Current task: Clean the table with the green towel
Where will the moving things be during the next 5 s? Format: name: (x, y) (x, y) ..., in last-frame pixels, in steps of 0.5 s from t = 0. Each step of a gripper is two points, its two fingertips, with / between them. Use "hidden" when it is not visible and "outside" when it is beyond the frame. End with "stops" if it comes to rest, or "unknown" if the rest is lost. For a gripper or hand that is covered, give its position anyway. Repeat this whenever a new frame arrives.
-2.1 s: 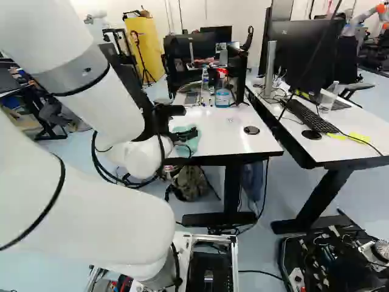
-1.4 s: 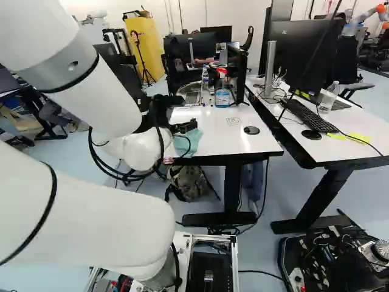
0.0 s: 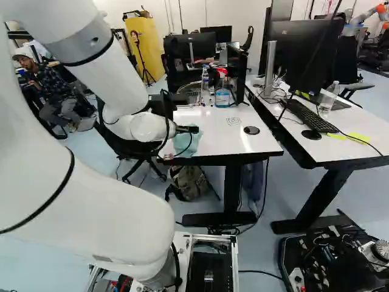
green towel: (186, 141) (186, 141) (186, 140) (187, 140) (187, 138) (188, 131) (194, 122) (203, 117) (209, 114) (214, 111) (215, 108)
robot's right gripper: (171, 135)/(196, 135) (171, 140)/(196, 140) (172, 140)/(196, 140) (180, 141)/(190, 141) (183, 140)/(187, 140) (184, 131)/(189, 131) (191, 120)/(195, 121) (201, 117)/(205, 117) (206, 112)/(210, 113) (212, 110)/(216, 110) (213, 109)/(217, 109)

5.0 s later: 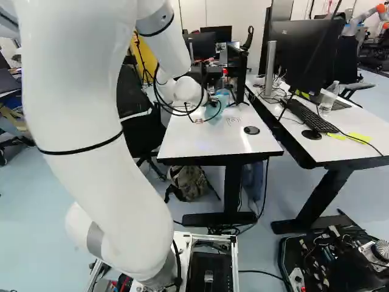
green towel: (215, 108) (217, 113) (219, 117) (220, 120) (222, 121) (222, 122) (222, 124) (223, 123) (225, 122) (227, 122) (230, 123)
robot's right gripper: (213, 109)/(217, 109) (216, 112)/(220, 113) (217, 117)/(221, 117) (218, 121)/(222, 121) (220, 121)/(224, 121) (220, 123)/(224, 123) (219, 125)/(223, 126) (218, 128)/(222, 128) (219, 127)/(223, 127) (224, 123)/(228, 123) (232, 122)/(236, 123)

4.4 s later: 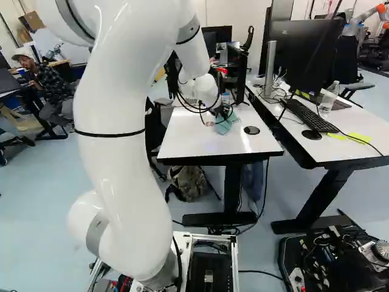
green towel: (226, 122) (229, 123) (233, 124) (236, 125) (231, 123) (229, 120) (233, 117) (238, 120) (234, 123) (229, 121) (224, 118)
robot's right gripper: (223, 123)/(227, 124) (231, 122)/(234, 123) (237, 124)/(241, 124) (233, 127)/(237, 128) (225, 125)/(229, 126) (225, 121)/(229, 122) (231, 120)/(235, 120) (237, 123)/(240, 123) (232, 125)/(236, 126) (229, 124)/(233, 124) (223, 118)/(227, 119)

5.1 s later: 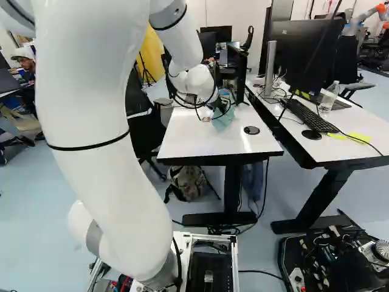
green towel: (223, 117) (220, 117) (216, 117) (217, 115) (219, 112) (223, 109) (225, 115) (225, 119) (225, 122) stops
robot's right gripper: (221, 117)/(225, 118) (212, 113)/(216, 114) (213, 117)/(218, 117) (214, 117)/(218, 118) (217, 113)/(222, 114) (221, 111)/(225, 112) (223, 116)/(227, 116) (223, 120)/(227, 120) (223, 122)/(227, 122) (222, 125)/(226, 126) (221, 127)/(225, 128)

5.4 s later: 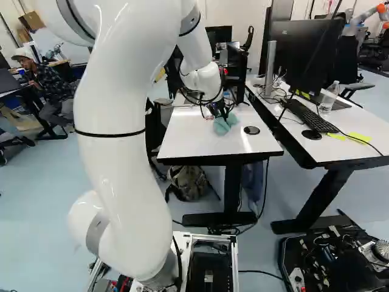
green towel: (226, 123) (229, 119) (236, 119) (240, 122) (237, 124) (231, 123) (229, 119) (232, 117) (238, 119) (239, 122) (235, 123)
robot's right gripper: (222, 126)/(226, 126) (226, 122)/(230, 122) (234, 121)/(238, 121) (240, 124)/(244, 124) (234, 127)/(238, 127) (225, 126)/(229, 127) (225, 122)/(228, 123) (229, 119)/(233, 120) (237, 120)/(241, 120) (237, 124)/(241, 125) (231, 126)/(235, 127)

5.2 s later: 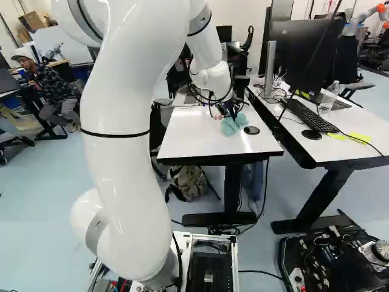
green towel: (234, 123) (233, 119) (229, 120) (225, 121) (221, 119) (217, 116) (213, 112) (206, 108) (200, 106) stops
robot's right gripper: (231, 125)/(235, 126) (231, 120)/(235, 121) (226, 119)/(230, 120) (222, 121)/(226, 122) (222, 120)/(226, 121) (219, 115)/(223, 116) (211, 112)/(215, 113) (204, 110)/(208, 110) (197, 108)/(201, 108) stops

